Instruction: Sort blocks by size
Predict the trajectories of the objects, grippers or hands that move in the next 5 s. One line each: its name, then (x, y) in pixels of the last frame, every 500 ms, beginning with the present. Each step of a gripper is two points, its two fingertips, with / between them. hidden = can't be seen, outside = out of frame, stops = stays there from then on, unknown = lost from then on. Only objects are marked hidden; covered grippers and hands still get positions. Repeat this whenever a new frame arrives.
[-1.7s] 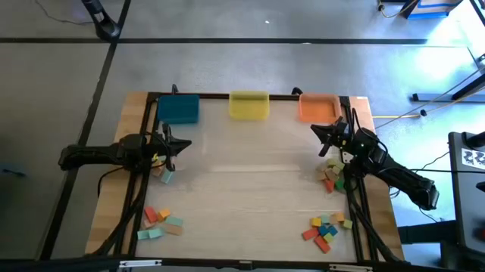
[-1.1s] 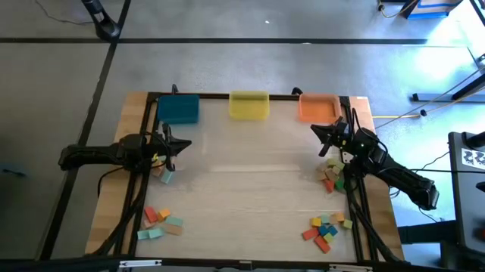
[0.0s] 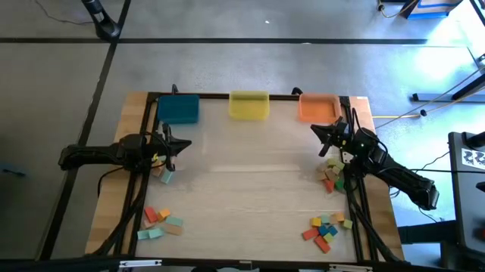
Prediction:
robot's left gripper: (191, 143)/(191, 143) (191, 143)/(191, 143) (188, 138)/(188, 138) (186, 133)/(186, 133) (196, 130)/(196, 130) (181, 137)/(181, 137) (177, 138)/(182, 141) (169, 141)/(179, 146) (166, 146)/(175, 151) (163, 153)/(171, 158) (170, 149)/(178, 153)

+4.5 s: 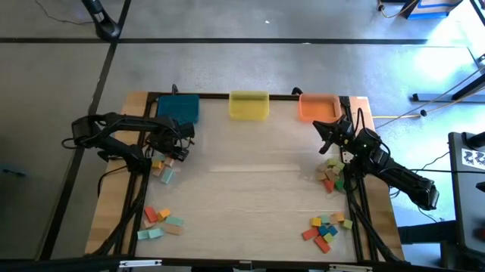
small red block: hidden (171, 153) hidden hidden hidden hidden hidden hidden hidden hidden (186, 116)
robot's left gripper: (163, 153)/(171, 158) (170, 149)/(178, 153) (169, 148)/(175, 151) (177, 142)/(181, 145) (184, 111)/(190, 114) (181, 101)/(187, 104) (178, 101)/(186, 105) (184, 120)/(192, 126) (176, 141)/(184, 147) (166, 155)/(174, 160) (167, 160)/(175, 164)

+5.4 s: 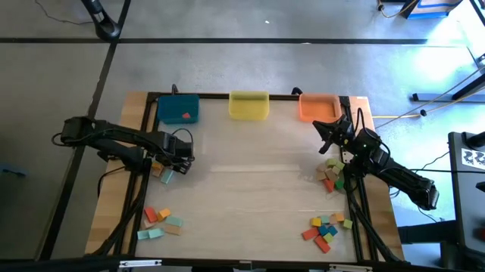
robot's left gripper: (170, 163)/(177, 167) (171, 164)/(176, 167) (185, 157)/(189, 160) (190, 126)/(195, 130) (186, 106)/(191, 109) (178, 97)/(184, 100) (177, 98)/(186, 101) (192, 101)/(200, 106) (208, 121)/(214, 129) (210, 127)/(215, 135) (210, 127)/(215, 135)
robot's right gripper: (313, 123)/(314, 122) (312, 124)/(313, 123) (312, 124)/(313, 123) (312, 124)/(313, 123) (313, 123)/(314, 122) (314, 123)/(314, 122) (314, 122)/(315, 121) (311, 129)/(314, 122) (308, 130)/(310, 123) (306, 142)/(309, 136) (307, 161)/(311, 154)

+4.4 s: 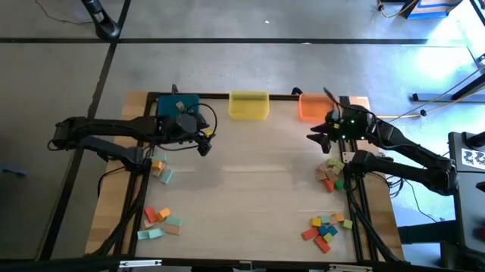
small plain wooden cube: (323, 168) hidden hidden hidden hidden hidden hidden hidden (244, 140) (244, 140) (238, 138)
robot's left gripper: (210, 126)/(215, 135) (210, 127)/(215, 135) (210, 127)/(215, 135) (210, 127)/(215, 135) (210, 127)/(216, 136) (215, 127)/(220, 136) (224, 130)/(227, 141) (229, 126)/(231, 138) (243, 136)/(243, 147) (246, 137)/(246, 146) (245, 136)/(245, 143)
robot's right gripper: (307, 138)/(310, 132) (304, 157)/(308, 151) (315, 165)/(320, 158) (319, 171)/(324, 163) (320, 171)/(323, 166) (308, 164)/(310, 159) (268, 148)/(269, 142) (251, 142)/(251, 136) (244, 143)/(243, 138) (244, 142)/(243, 137) (248, 144)/(245, 136)

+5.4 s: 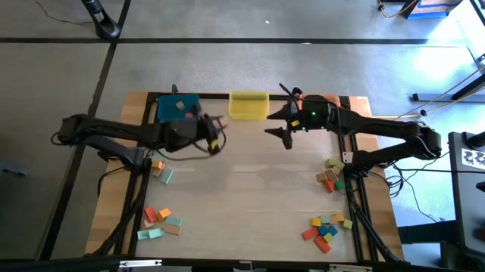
small plain wooden cube: (216, 124) hidden hidden hidden hidden hidden hidden (177, 114) stops
robot's left gripper: (222, 116)/(225, 122) (193, 97)/(198, 101) (183, 100)/(188, 103) (183, 102)/(188, 105) (182, 104)/(191, 109) (196, 109)/(204, 116) (211, 122)/(217, 131) (213, 128)/(219, 138) stops
robot's right gripper: (266, 131)/(268, 119) (266, 133)/(270, 121) (262, 136)/(266, 125) (263, 137)/(266, 125) (263, 137)/(266, 125) (288, 141)/(292, 130) (309, 161)/(312, 150) (319, 156)/(327, 145) (322, 154)/(331, 145) (326, 159)/(332, 149) (329, 167)/(335, 157)

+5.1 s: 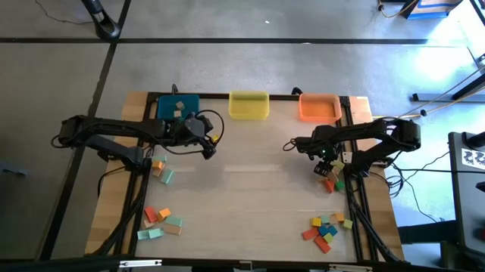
small yellow-green cube: (332, 162) hidden hidden hidden hidden (242, 124) (235, 134) (234, 133) (233, 133) stops
robot's left gripper: (213, 129)/(219, 138) (215, 128)/(221, 137) (215, 128)/(220, 138) (215, 128)/(220, 138) (212, 124)/(217, 134) (220, 124)/(224, 134) (226, 127)/(228, 135) (229, 128)/(231, 136) (229, 128)/(231, 135) (231, 130)/(233, 137) (232, 132)/(233, 136)
robot's right gripper: (330, 168)/(335, 157) (329, 168)/(333, 159) (329, 166)/(331, 160) (293, 148)/(295, 142) (252, 127)/(254, 121) (239, 129)/(239, 122) (233, 138)/(233, 130) (232, 137)/(232, 129) (231, 136)/(231, 129) (228, 138)/(228, 130) (228, 138)/(228, 129)

